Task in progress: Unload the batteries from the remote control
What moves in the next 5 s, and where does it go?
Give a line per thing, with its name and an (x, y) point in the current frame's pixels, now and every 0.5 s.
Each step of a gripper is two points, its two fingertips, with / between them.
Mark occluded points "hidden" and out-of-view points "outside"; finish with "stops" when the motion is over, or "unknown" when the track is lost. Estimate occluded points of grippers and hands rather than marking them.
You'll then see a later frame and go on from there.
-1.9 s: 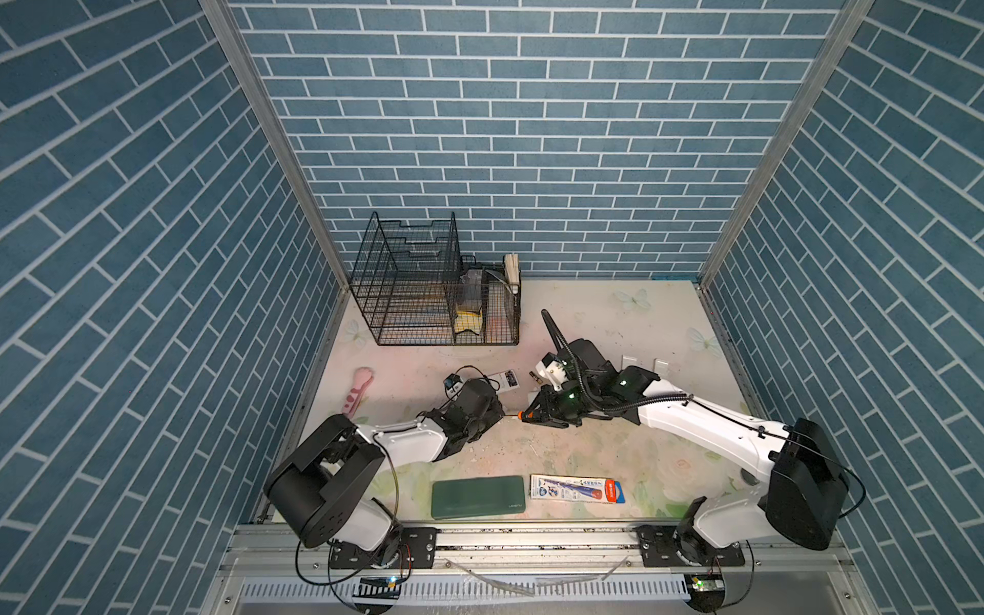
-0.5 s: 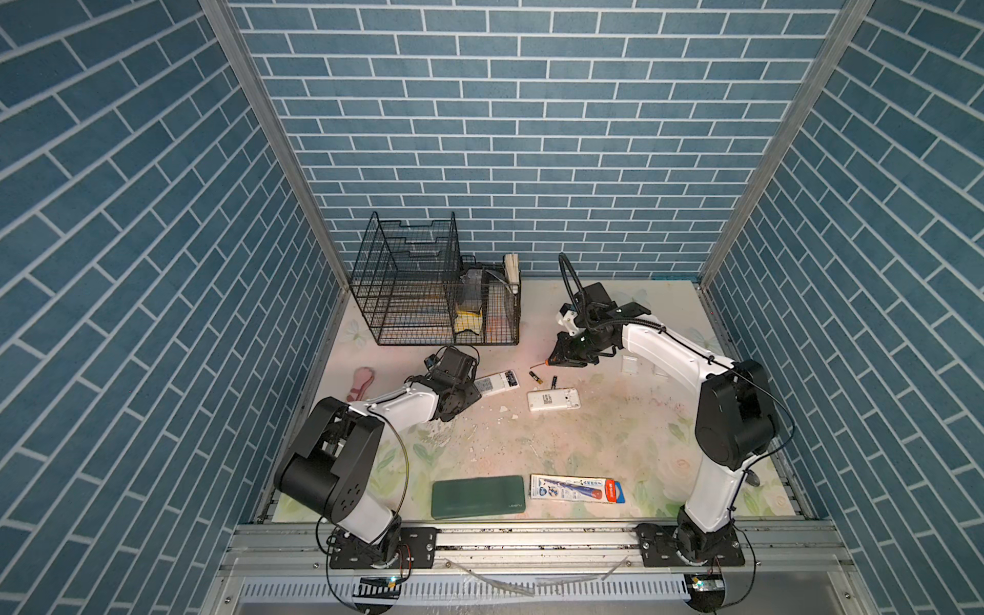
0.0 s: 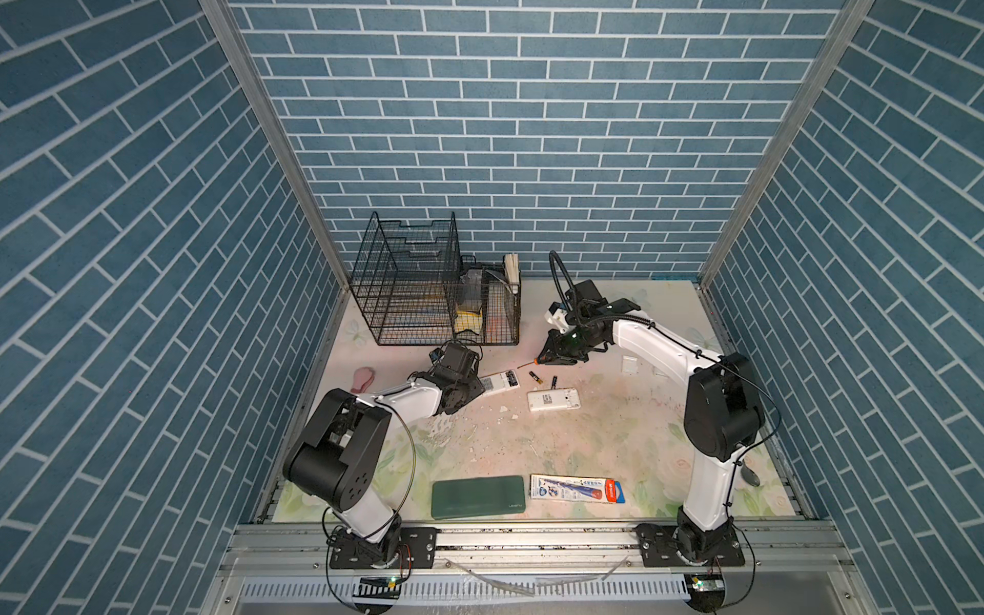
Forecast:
small black battery: (509, 378) (509, 378) (509, 378) (509, 378) (512, 378) (516, 384) (518, 400) (521, 414) (525, 423) stops

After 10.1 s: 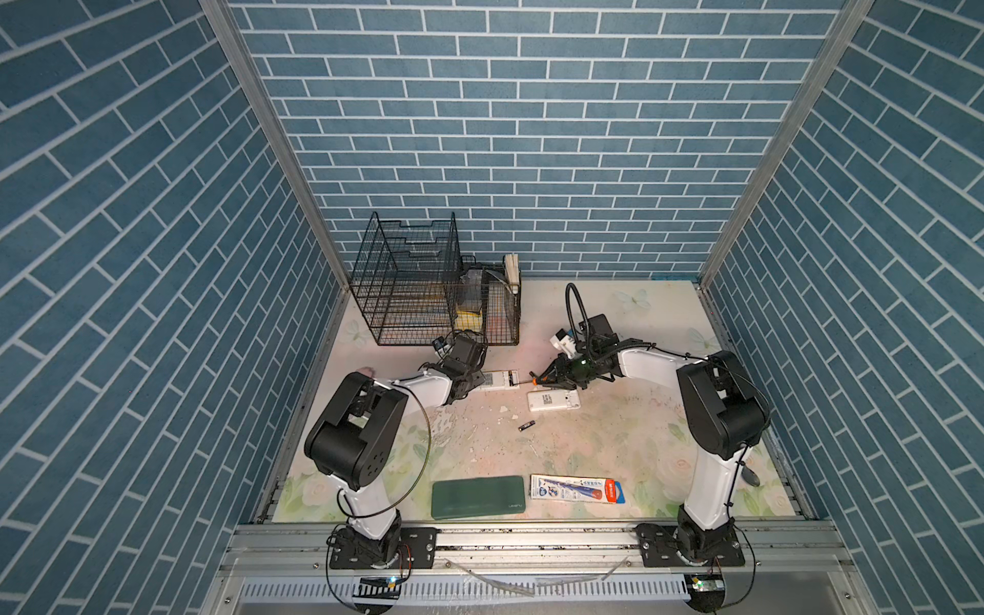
orange and black screwdriver: (540, 381) (540, 383) (540, 383) (540, 383) (540, 382) (538, 377) (538, 375) (537, 371) (536, 364) (546, 365) (551, 360)
robot's right gripper: (537, 383)/(541, 385) (536, 382)/(540, 385) (537, 381)/(539, 385) (537, 381)/(539, 385) (537, 382)/(539, 386) (539, 379)/(541, 383) (540, 379)/(542, 383) (537, 372)/(539, 376) (533, 364)/(536, 368) (544, 365)/(548, 367) (547, 362)/(552, 364)

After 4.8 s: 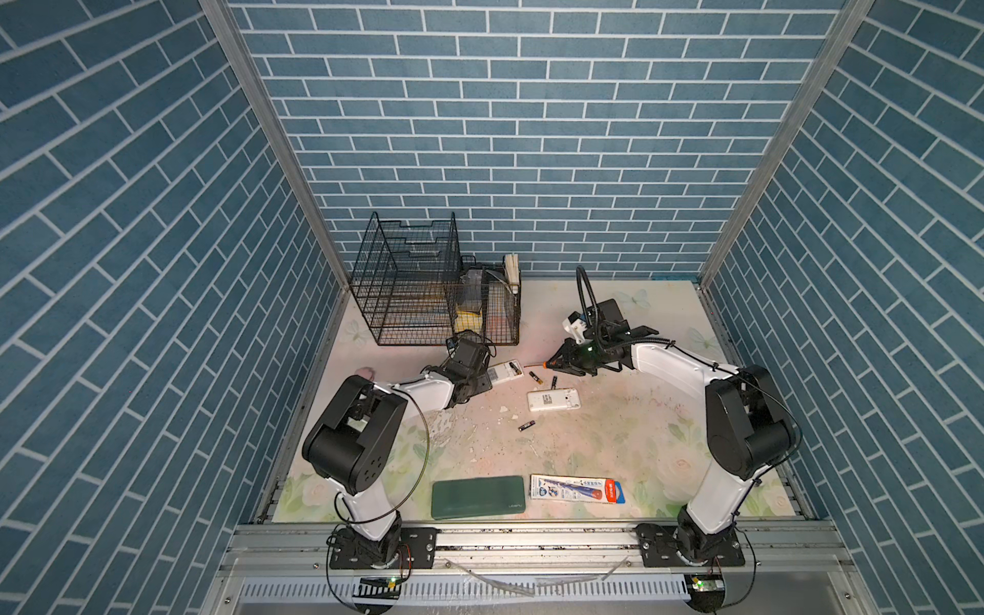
orange and black screwdriver: (552, 363) (548, 357) (541, 361) (541, 359) (537, 364) stops
robot's left gripper: (465, 387)/(485, 380) (456, 408)/(477, 399) (458, 412)/(478, 401) (457, 416)/(478, 405) (459, 406)/(480, 395) (461, 392)/(481, 383) stops
robot's right gripper: (548, 365)/(553, 367) (545, 358)/(549, 359) (539, 363)/(544, 363) (539, 360)/(544, 360) (534, 366)/(539, 365) (527, 368)/(532, 368) (527, 364)/(531, 364) (530, 366)/(535, 366) stops

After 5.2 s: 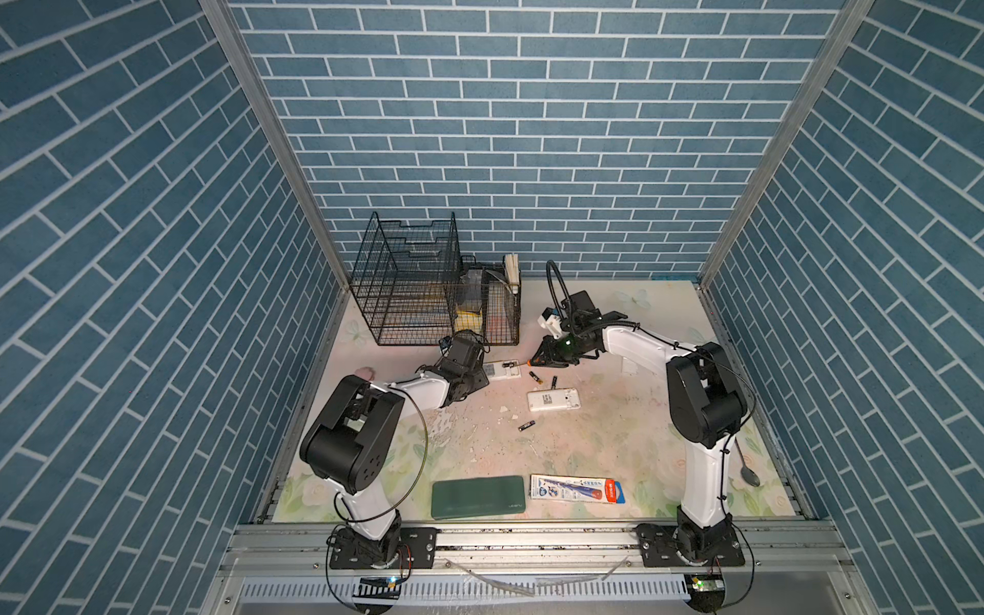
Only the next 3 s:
orange and black screwdriver: (535, 363) (532, 354) (566, 364) (580, 374) stops
robot's left gripper: (464, 385)/(482, 377) (465, 385)/(482, 376) (447, 400)/(471, 391) (433, 393)/(465, 383) (416, 384)/(454, 375) (362, 369)/(405, 360) (373, 377)/(412, 373)
robot's right gripper: (531, 364)/(536, 364) (531, 354)/(536, 355) (572, 368)/(576, 370) (575, 371)/(580, 373) (583, 380)/(612, 390) (633, 360)/(671, 372) (665, 366)/(707, 377)

